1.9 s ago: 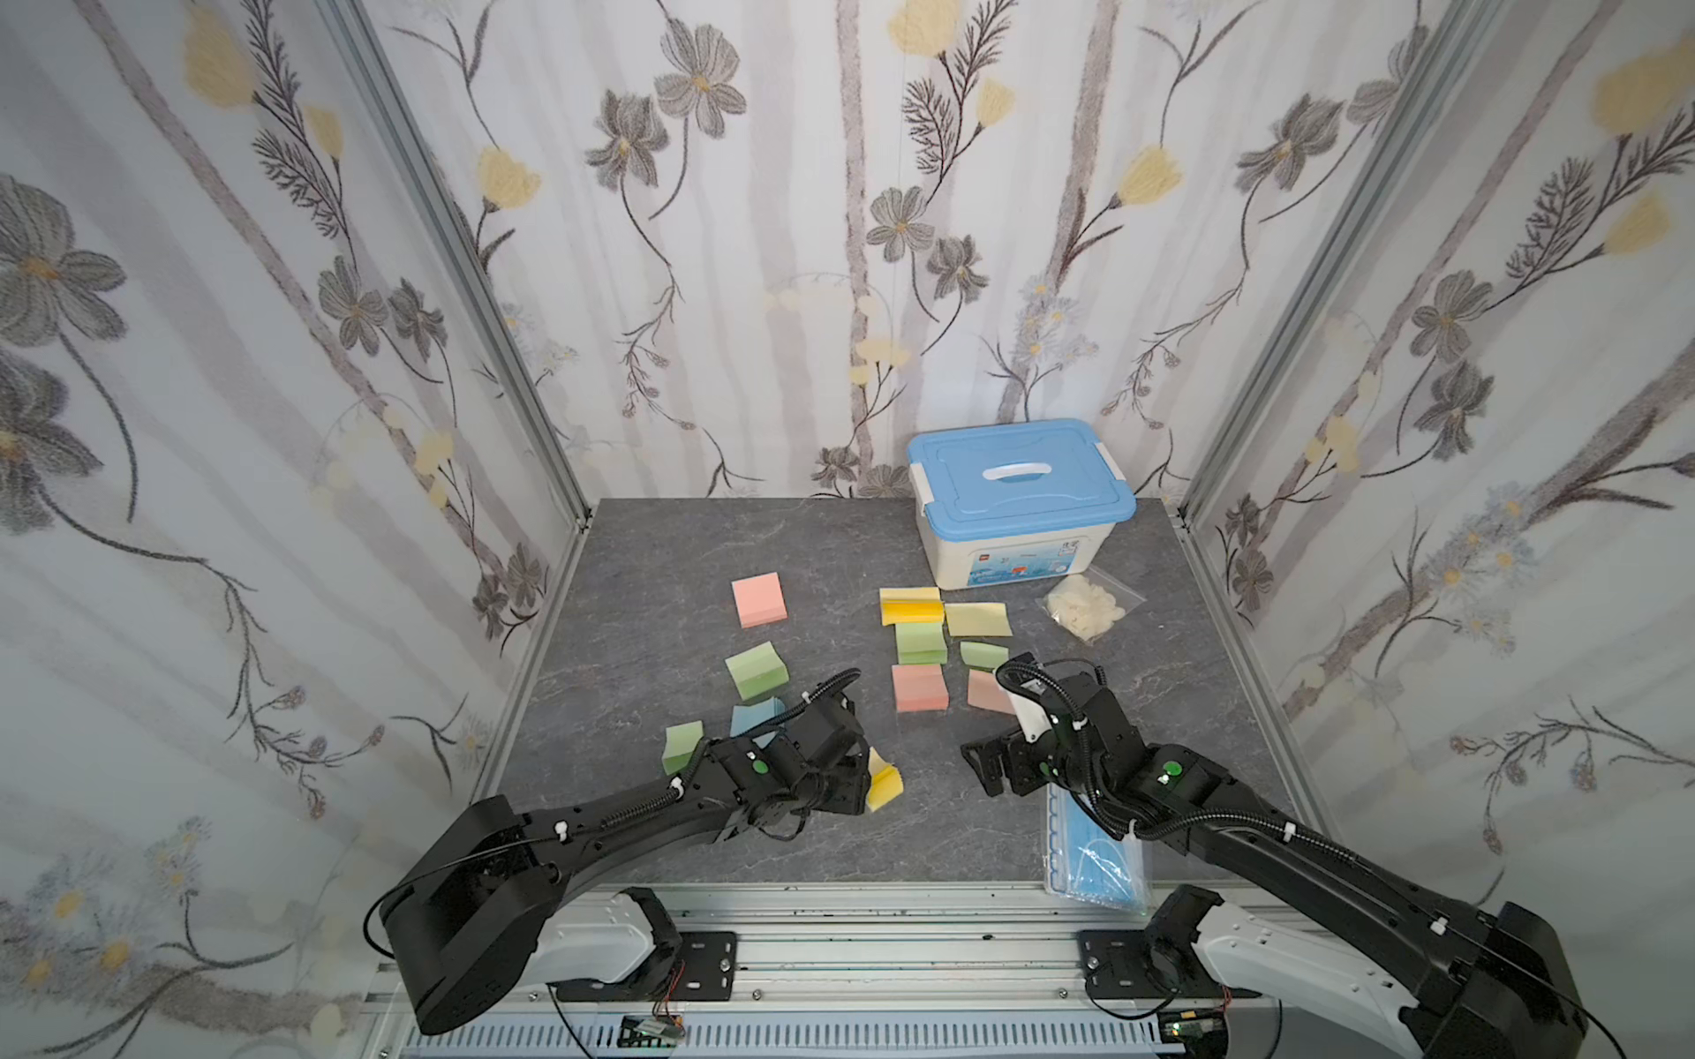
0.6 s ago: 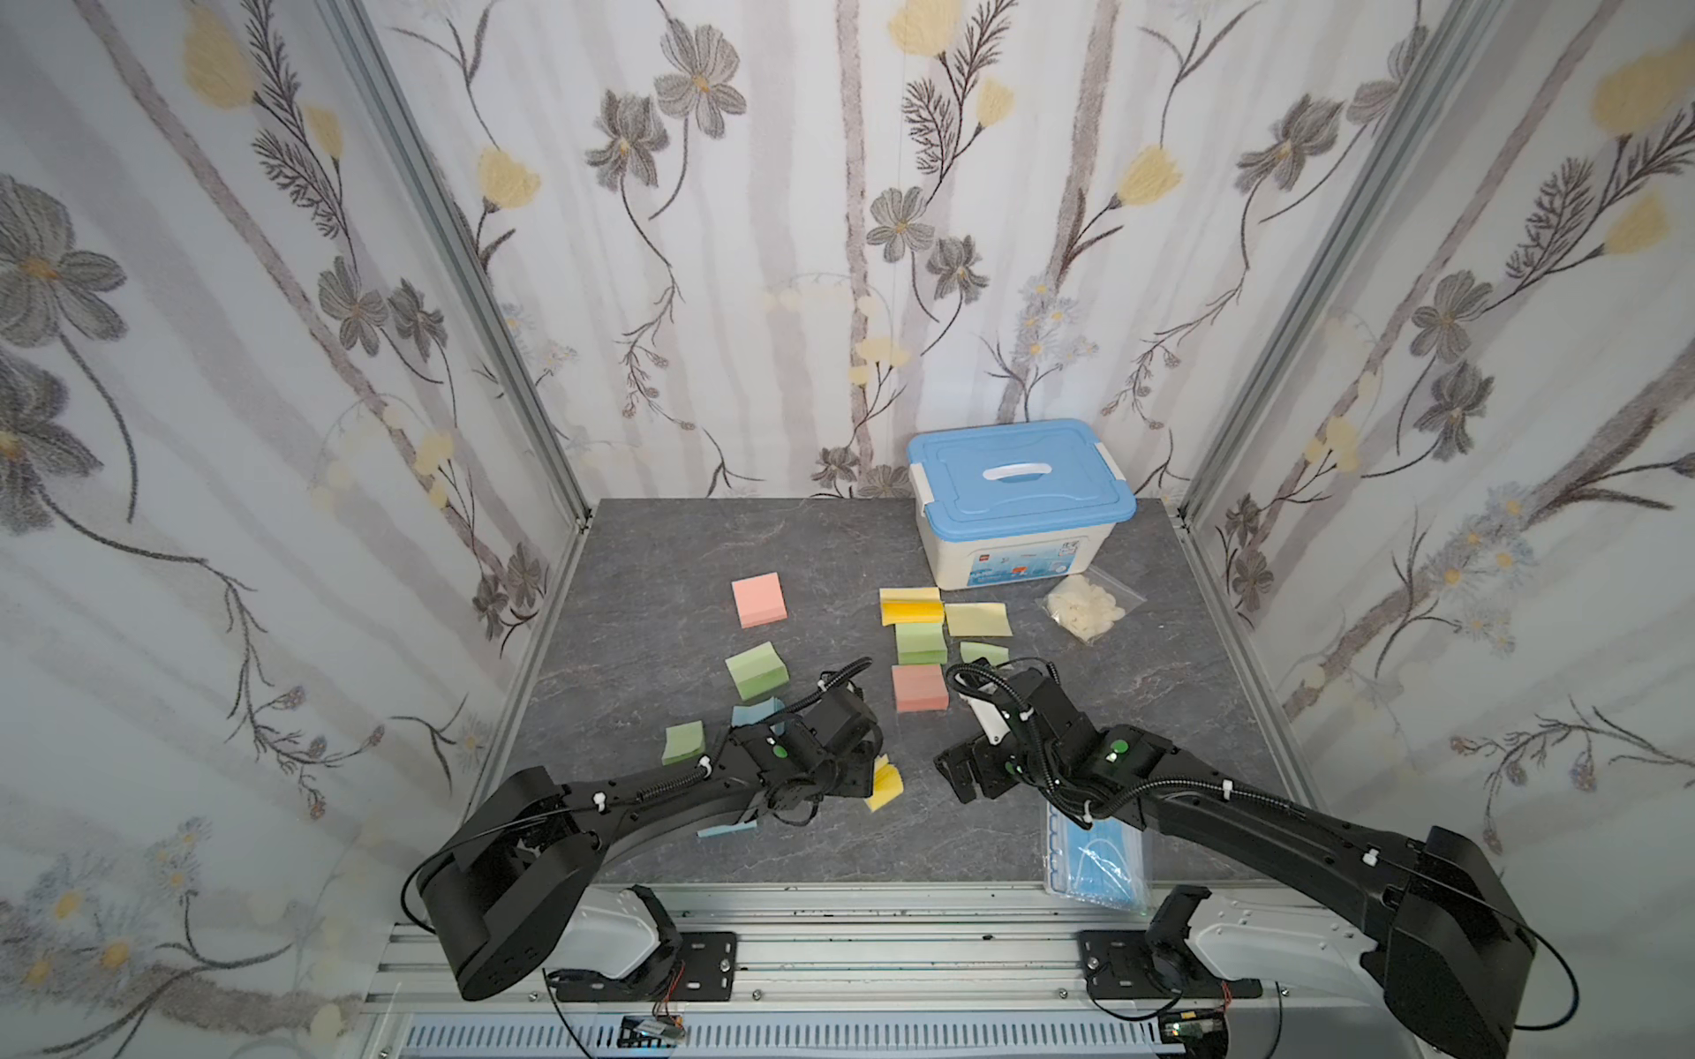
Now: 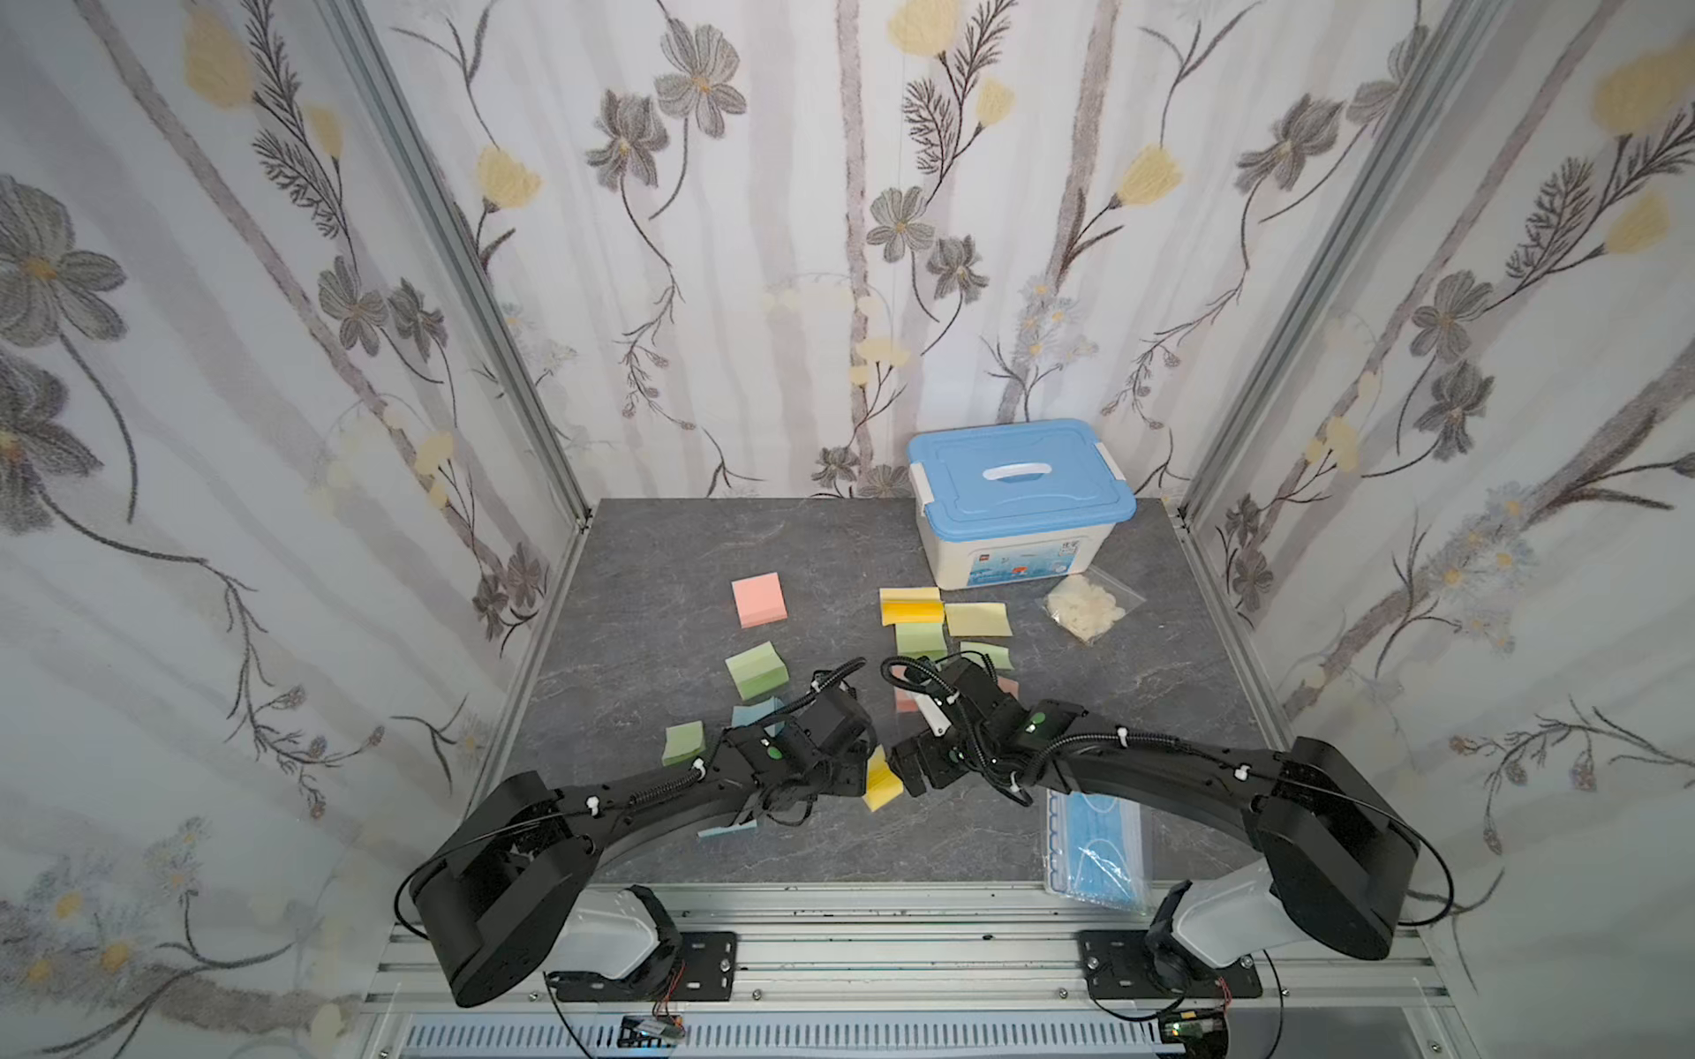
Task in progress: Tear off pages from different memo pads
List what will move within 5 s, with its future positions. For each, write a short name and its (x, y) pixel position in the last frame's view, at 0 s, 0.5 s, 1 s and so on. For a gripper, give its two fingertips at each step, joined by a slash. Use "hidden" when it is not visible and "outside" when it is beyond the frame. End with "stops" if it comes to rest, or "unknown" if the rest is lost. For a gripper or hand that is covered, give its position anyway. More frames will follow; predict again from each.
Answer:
yellow memo pad: (877, 778) (874, 778) (873, 778) (872, 778) (867, 775) (862, 776) (860, 779) (858, 776) (861, 768) (829, 756) (798, 744)
left gripper: (866, 760)/(861, 794) (850, 757)/(845, 792) (816, 763)/(814, 798) (783, 769)/(782, 804) (815, 763)/(800, 805) (850, 759)/(818, 811) (863, 766)/(821, 824) (874, 776)/(829, 831) (845, 762)/(840, 773) (815, 753)/(809, 765) (785, 743)/(779, 756)
right gripper: (890, 752)/(914, 794) (866, 755)/(890, 789) (866, 762)/(884, 793) (866, 769)/(878, 796) (869, 757)/(880, 774) (871, 748)/(881, 757) (873, 749)/(880, 758) (877, 749)/(882, 760) (890, 749)/(895, 760) (932, 746)/(940, 757) (974, 742)/(984, 755)

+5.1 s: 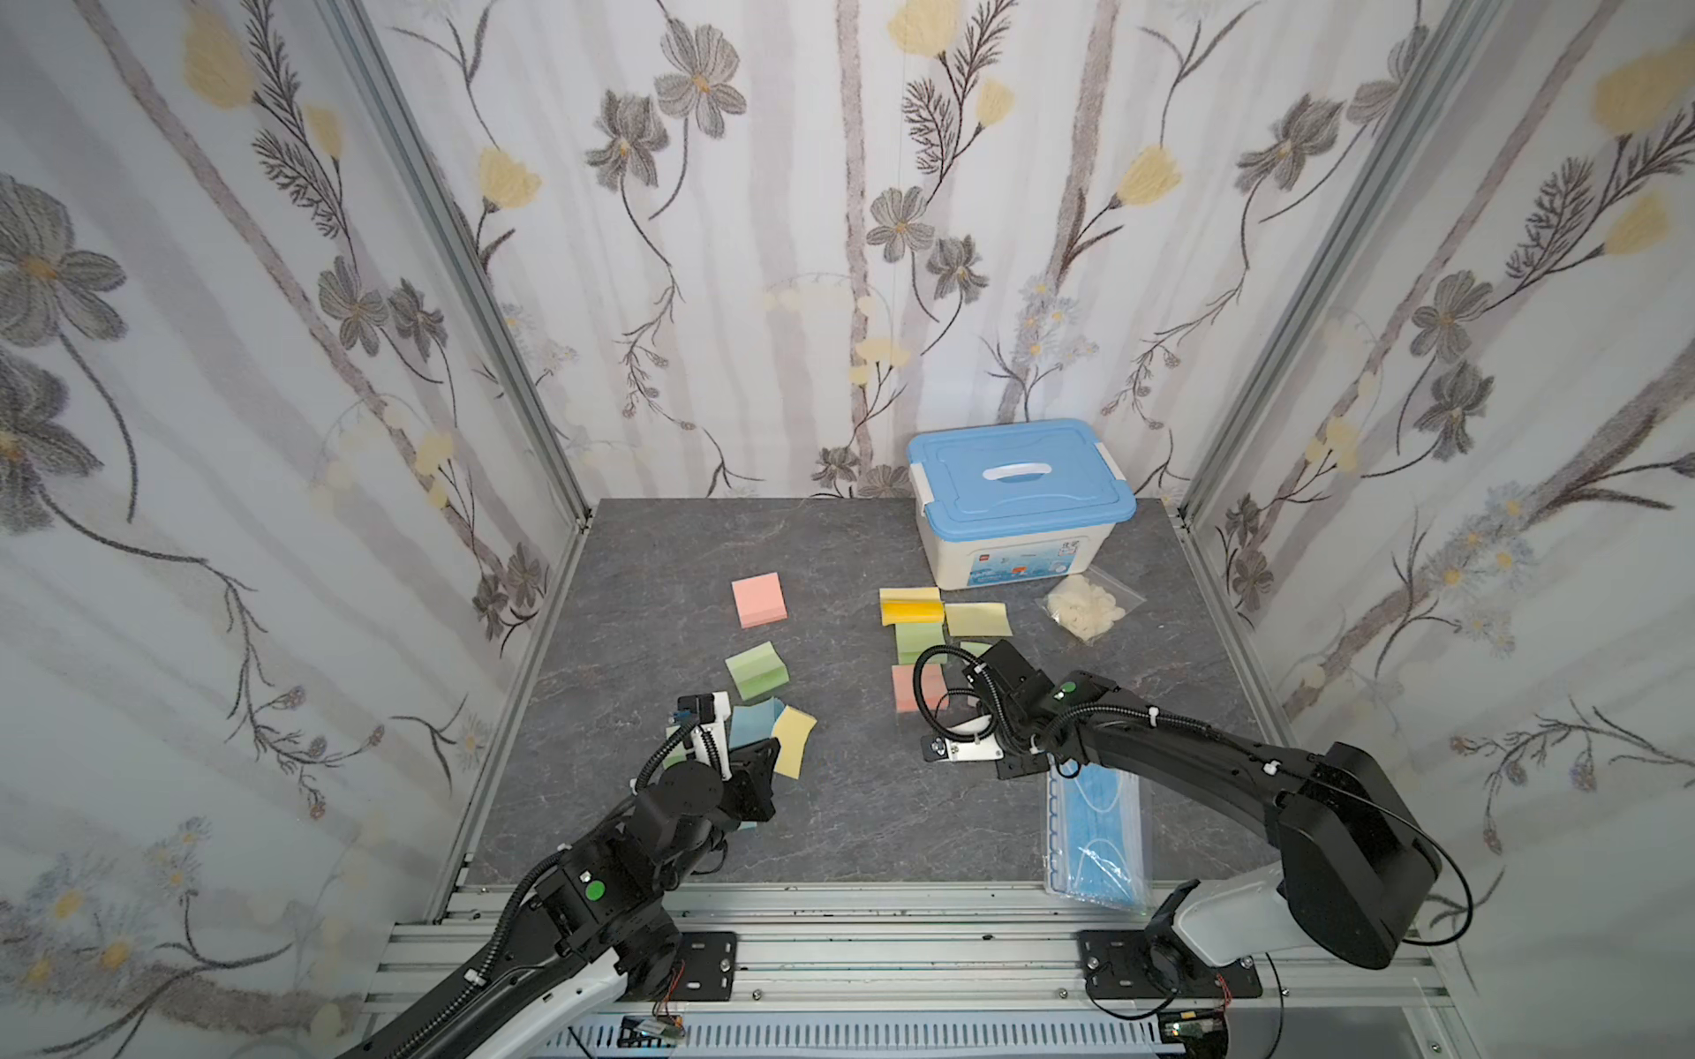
yellow memo pad: (792, 741) (802, 744) (821, 744) (874, 749) (919, 744) (948, 741) stops
blue memo pad: (757, 728) (757, 728) (757, 728) (757, 728) (757, 728) (757, 728) (758, 730) (759, 732) (767, 733) (830, 780) (858, 794)
blue memo page: (757, 728) (757, 728) (757, 728) (757, 728) (757, 728) (757, 728) (758, 730) (759, 732) (767, 733) (830, 780) (858, 794)
left gripper: (779, 741)/(773, 755) (789, 741)/(784, 755) (808, 741)/(802, 755) (863, 747)/(858, 760) (908, 744)/(906, 757) (945, 728)/(943, 741) (895, 718)/(895, 738) (845, 707)/(846, 734) (810, 704)/(812, 736) (871, 756)/(862, 801) (872, 772)/(859, 824)
right gripper: (983, 741)/(993, 755) (983, 733)/(993, 747) (972, 741)/(988, 781) (993, 736)/(1033, 773) (1022, 702)/(1030, 747) (1017, 704)/(1025, 749) (1006, 708)/(1016, 752) (994, 712)/(1008, 755) (984, 716)/(1000, 760) stops

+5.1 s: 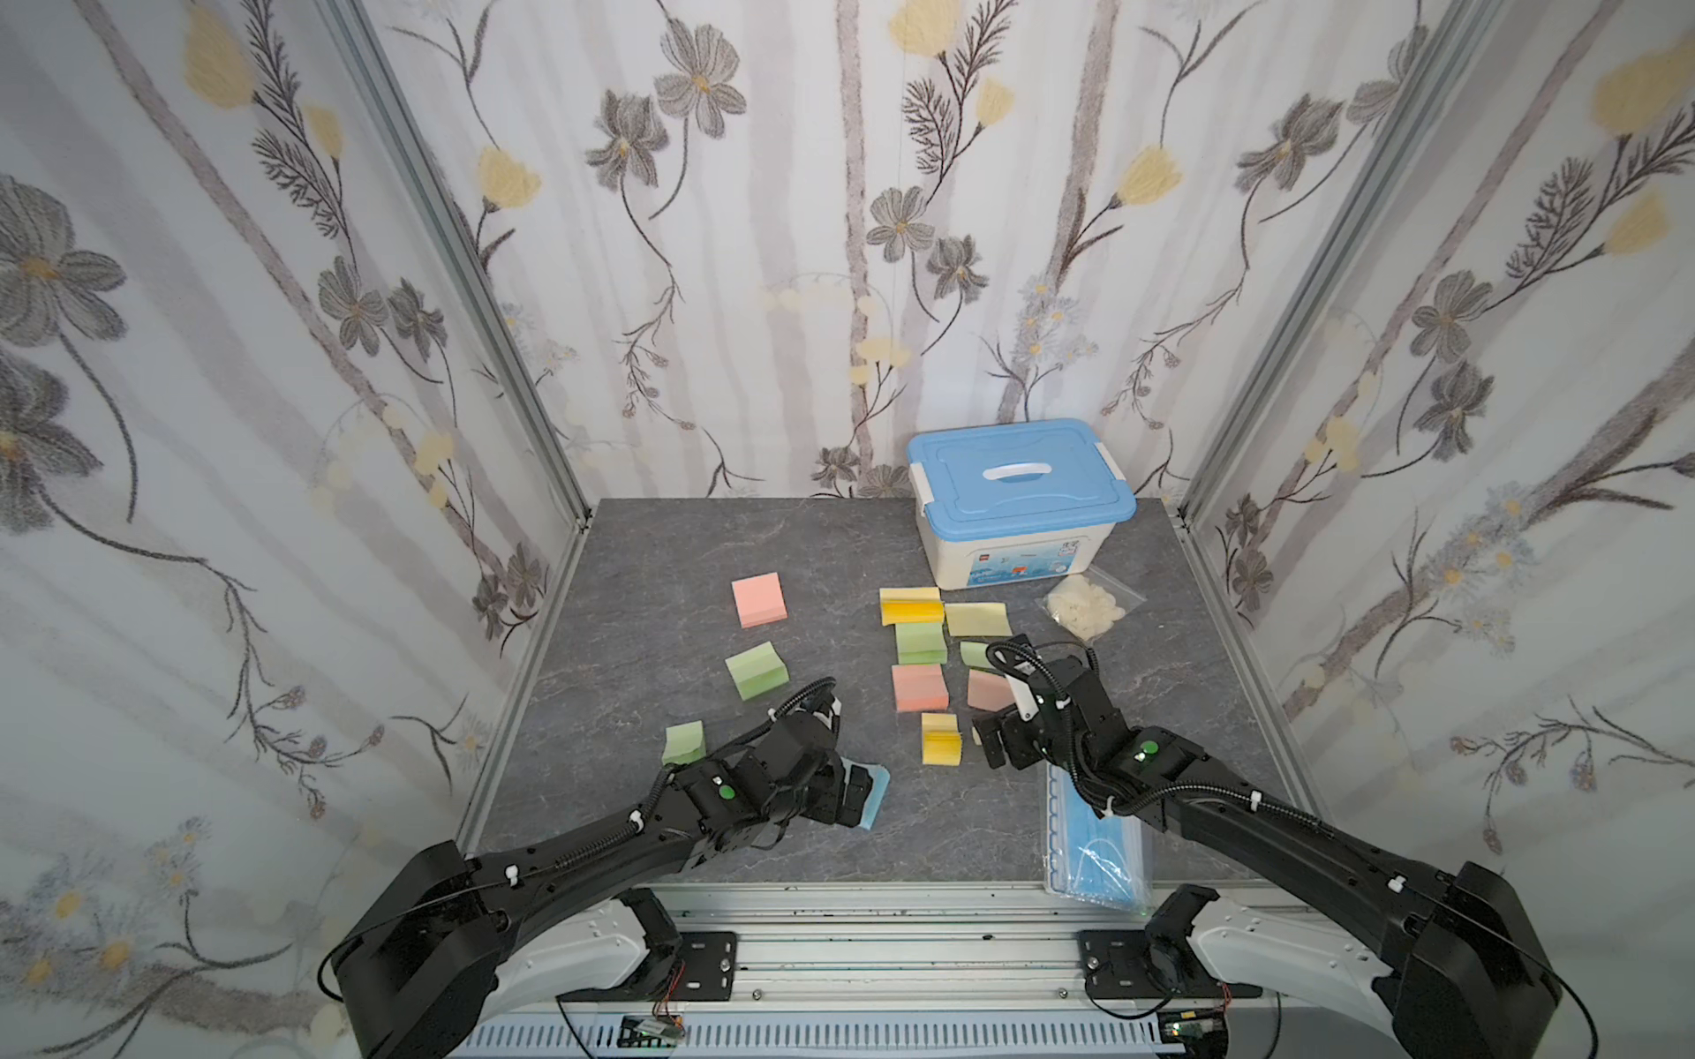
right gripper: (975, 723)/(993, 768) (967, 727)/(987, 772) (959, 730)/(980, 775) (953, 733)/(974, 778) (950, 734)/(971, 779) (947, 735)/(968, 780) (942, 740)/(965, 783) (933, 746)/(958, 787) (911, 751)/(938, 792) stops

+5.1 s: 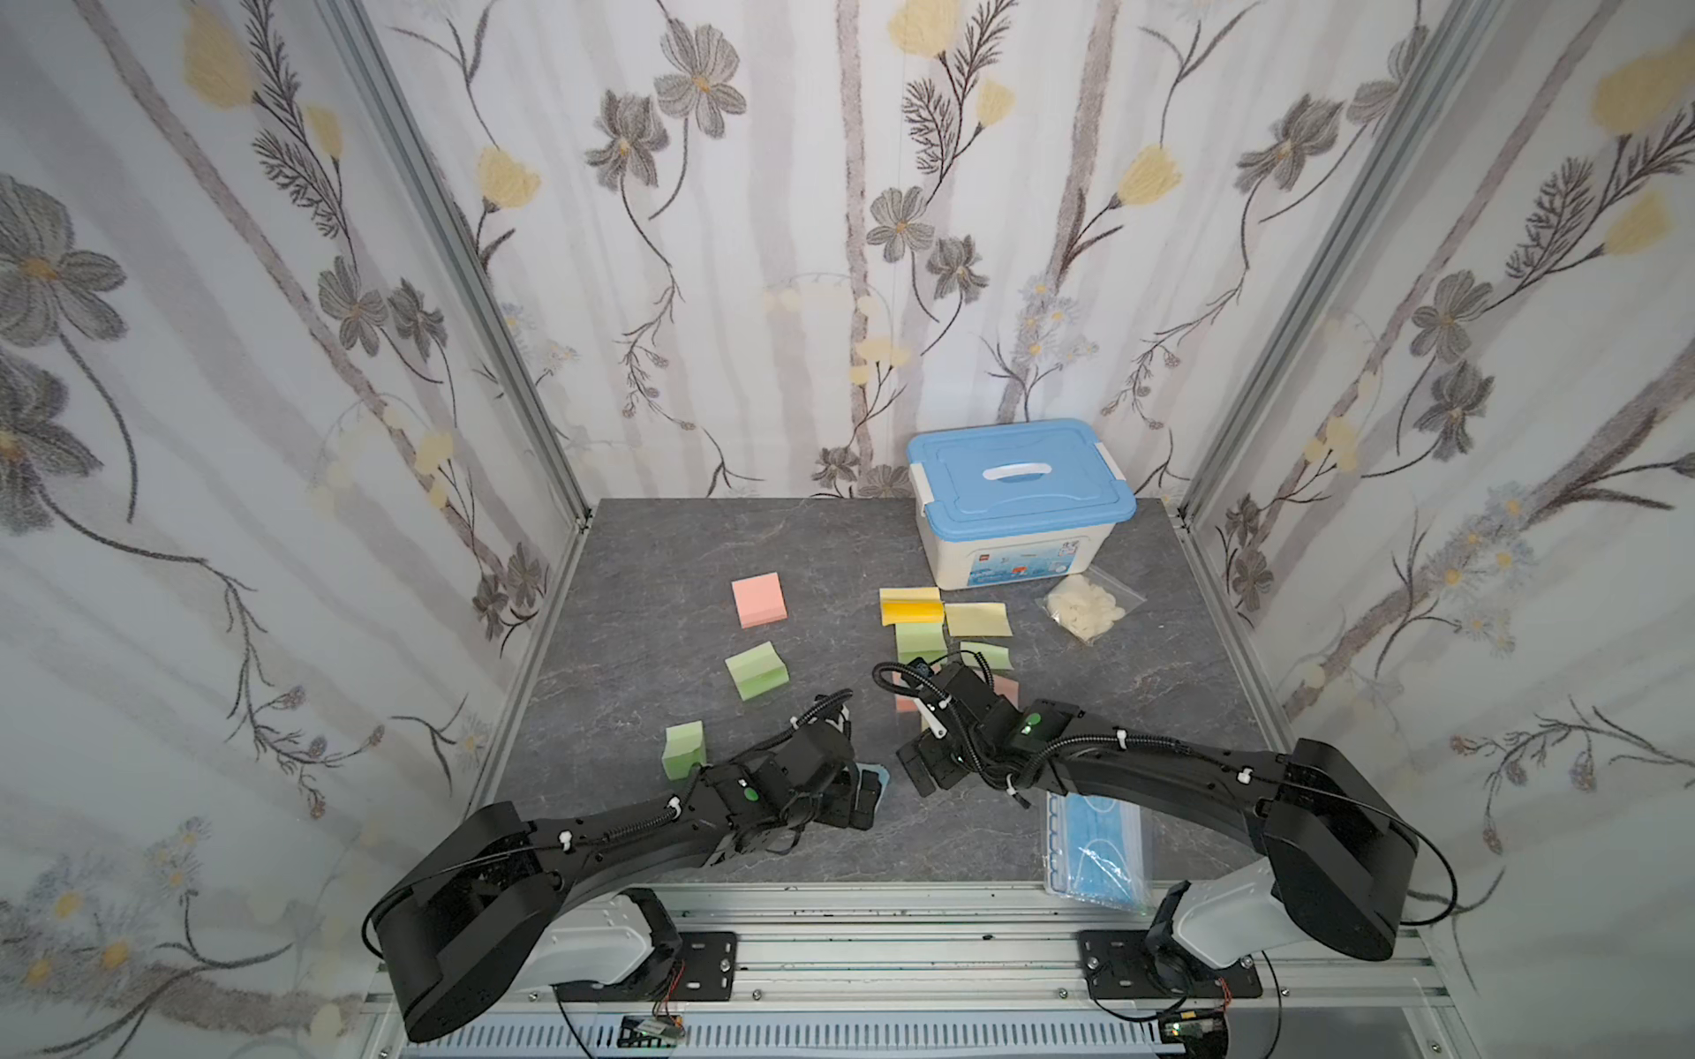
left gripper: (879, 778)/(869, 829) (877, 778)/(869, 829) (874, 776)/(863, 826) (866, 776)/(855, 829) (866, 776)/(855, 829) (863, 781)/(855, 834) (861, 786)/(850, 839) (834, 778)/(829, 829) (827, 776)/(823, 829) (802, 768)/(804, 821) (765, 756)/(775, 809)
right gripper: (898, 752)/(924, 794) (898, 752)/(924, 794) (895, 755)/(924, 797) (879, 749)/(906, 789) (866, 760)/(893, 800) (861, 760)/(887, 800) (853, 760)/(879, 797) (853, 752)/(882, 789) (853, 769)/(878, 793) (855, 780)/(875, 798) (858, 788)/(873, 803)

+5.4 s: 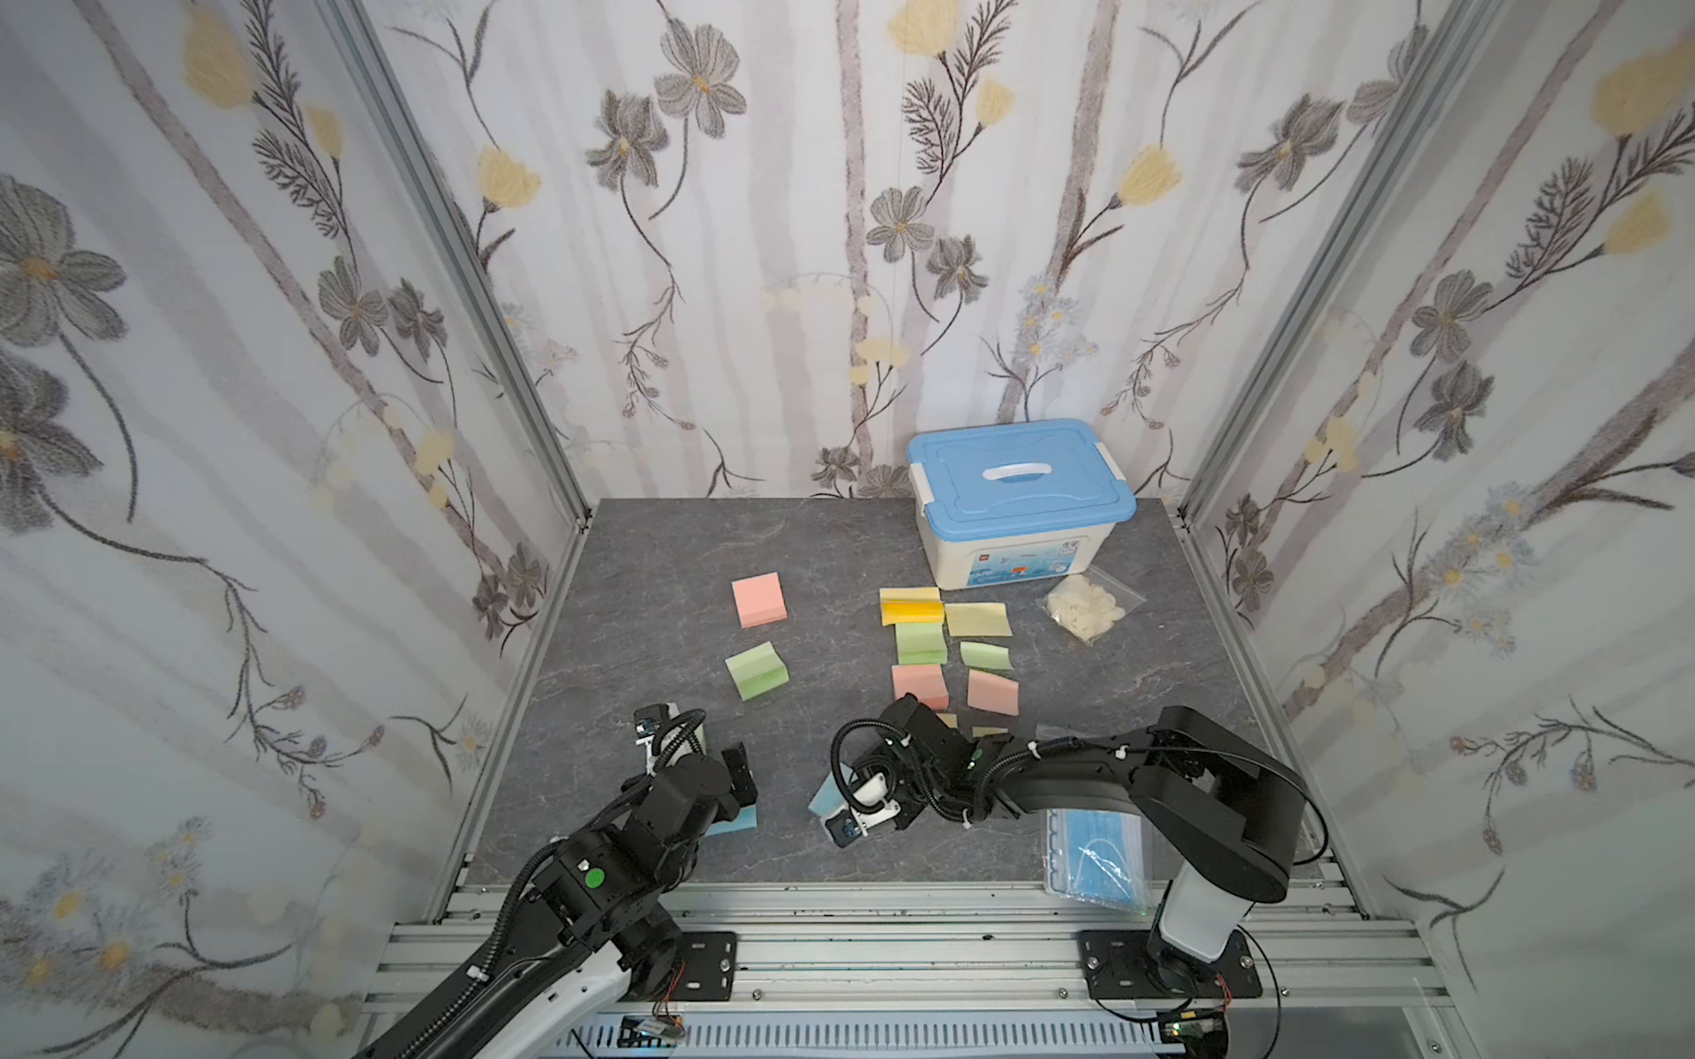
blue memo pad: (840, 794) (855, 731) (853, 733) (847, 744) (850, 757) (813, 752) (817, 754) (822, 756) (841, 769) (878, 788) (920, 797)
blue memo page: (840, 794) (855, 728) (855, 725) (850, 731) (850, 731) (885, 696) hidden hidden hidden (999, 792) (999, 792)
left gripper: (736, 747)/(752, 800) (808, 762)/(797, 815) (853, 760)/(818, 818) (863, 755)/(826, 815) (842, 749)/(834, 762) (805, 747)/(800, 760) (810, 749)/(803, 762) (814, 751)/(807, 764) (834, 762)/(827, 775) (872, 779)/(867, 792) (916, 786)/(911, 797)
right gripper: (861, 794)/(871, 807) (874, 728)/(879, 739) (871, 720)/(877, 731) (871, 720)/(877, 731) (871, 725)/(877, 733) (895, 702)/(900, 712) (938, 739)/(945, 750) (981, 777)/(989, 787) (991, 777)/(1012, 797) (981, 735)/(1015, 772) (991, 685)/(1010, 732)

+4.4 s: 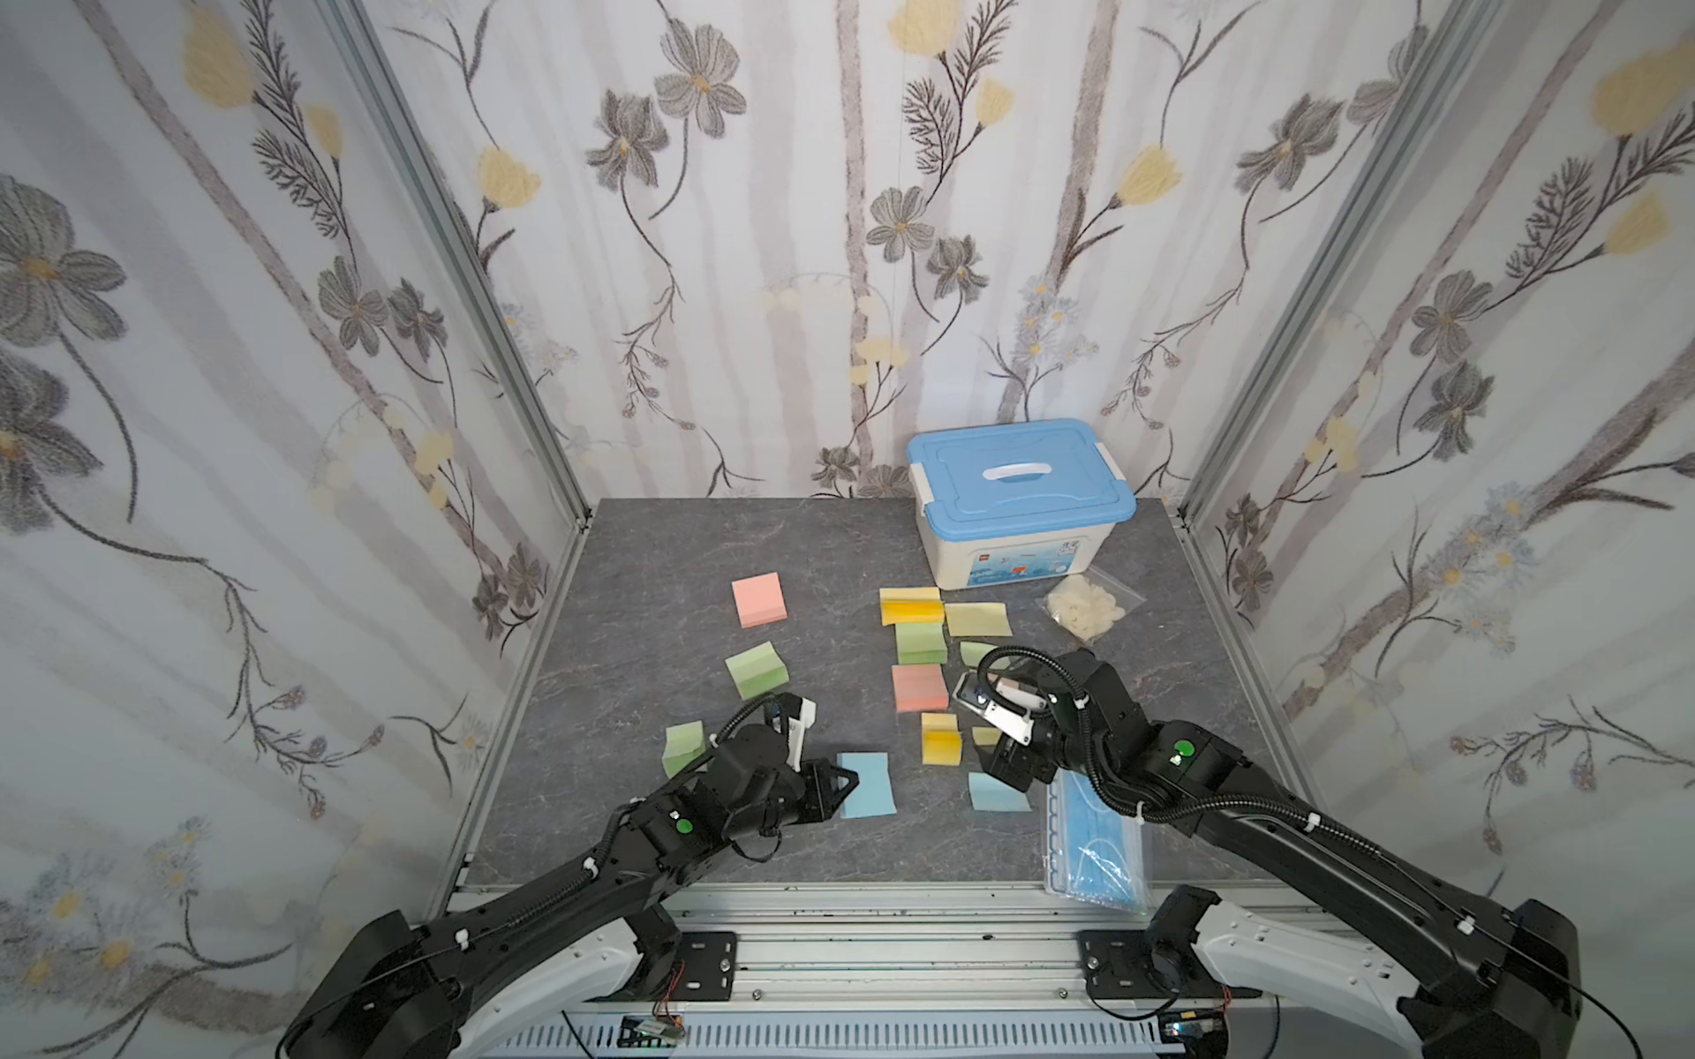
blue memo pad: (863, 784) (915, 797) stops
green memo pad: (757, 670) (757, 670) (757, 670) (757, 670) (757, 670) (757, 670) (757, 670) (757, 670) (756, 704) (750, 740) (744, 741)
left gripper: (858, 776)/(853, 789) (911, 786)/(906, 797) (925, 776)/(919, 797) (896, 726)/(895, 767) (834, 640)/(837, 678) (796, 586)/(801, 622) (792, 581)/(799, 615) (792, 582)/(798, 616) (820, 645)/(818, 684) (821, 651)/(822, 692) (804, 578)/(812, 610)
right gripper: (980, 757)/(1020, 789) (988, 687)/(1009, 734) (1008, 679)/(1021, 729) (1024, 680)/(1033, 733) (1015, 685)/(1026, 738) (1006, 689)/(1019, 742) (998, 692)/(1011, 743) (990, 694)/(1004, 744) (983, 699)/(1000, 747) (964, 703)/(984, 749) (951, 704)/(972, 749)

